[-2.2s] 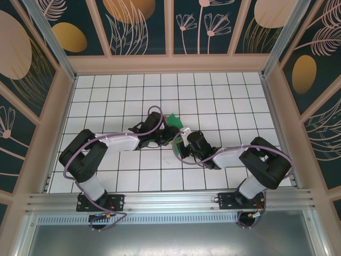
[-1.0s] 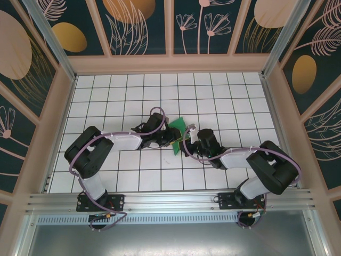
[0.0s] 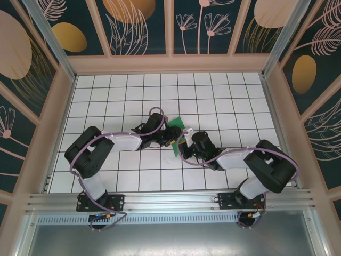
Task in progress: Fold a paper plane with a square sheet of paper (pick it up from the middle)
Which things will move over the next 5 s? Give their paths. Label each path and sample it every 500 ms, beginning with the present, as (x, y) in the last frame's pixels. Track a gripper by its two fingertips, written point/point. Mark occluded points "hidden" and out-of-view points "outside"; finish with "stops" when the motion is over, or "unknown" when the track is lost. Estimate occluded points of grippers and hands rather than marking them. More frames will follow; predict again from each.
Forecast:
robot's left gripper: (176, 139)/(182, 135) (176, 139)/(182, 135) (174, 133)/(180, 127) (173, 136)/(180, 132) (175, 137)/(180, 134) (176, 139)/(180, 136) (176, 139)/(180, 136) (176, 140)/(180, 137) (177, 139)/(181, 137) (178, 138)/(182, 136) (176, 137)/(181, 134)
robot's right gripper: (179, 144)/(179, 144) (178, 143)/(179, 143) (180, 144)/(180, 143) (180, 143)/(181, 143) (181, 143)/(181, 142) (180, 143)/(181, 143) (180, 143)/(181, 142) (184, 139)/(186, 138) (184, 137)/(185, 137) stops

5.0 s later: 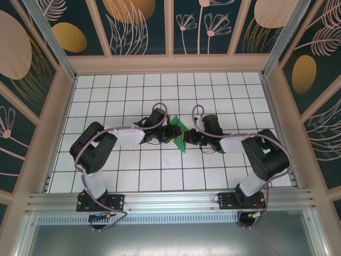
robot's left gripper: (176, 137)/(181, 134) (178, 134)/(181, 132) (179, 134)/(180, 133) (177, 137)/(177, 137) (178, 137)/(178, 136) (176, 136)/(177, 136) stops
robot's right gripper: (182, 137)/(182, 137) (182, 140)/(183, 140) (183, 141)/(183, 141) (184, 140)/(184, 140) (181, 133)/(182, 133) (179, 133)/(179, 133) (179, 133)/(179, 133) (179, 133)/(179, 133) (180, 135)/(181, 135) (175, 141)/(180, 140) (174, 143)/(178, 143)

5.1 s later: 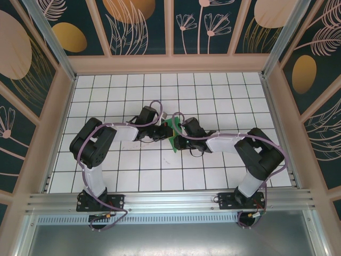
robot's right gripper: (175, 143)/(177, 143) (177, 143)/(178, 143) (175, 144)/(179, 142) (179, 132)/(181, 132) (177, 138)/(178, 138) (177, 138)/(178, 138) (177, 137)/(179, 137) (177, 137)/(179, 137) (177, 136)/(180, 136) (172, 142)/(177, 140) (174, 143)/(177, 142)

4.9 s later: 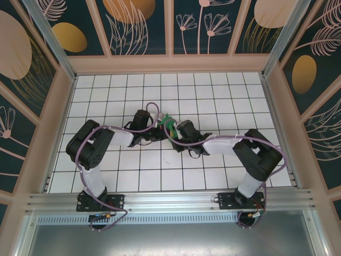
robot's right gripper: (174, 143)/(177, 142) (175, 142)/(176, 142) (175, 141)/(176, 141) (173, 143)/(176, 142) (178, 136)/(181, 135) (174, 133)/(175, 133) (177, 134)/(177, 134) (176, 134)/(176, 134) (175, 133)/(176, 133) (174, 133)/(176, 133) (172, 136)/(172, 137)

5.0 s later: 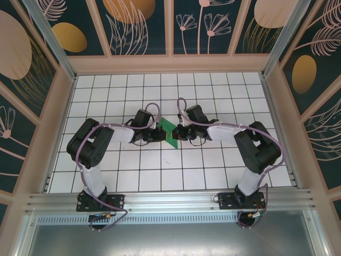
robot's right gripper: (172, 136)/(172, 137) (171, 142)/(172, 143) (171, 143)/(172, 143) (170, 142)/(172, 142) (169, 141)/(170, 141) (168, 144)/(169, 144) (170, 147)/(171, 147) (172, 149)/(173, 149) (172, 149)/(173, 149) (172, 150)/(173, 150) (170, 143)/(171, 143)

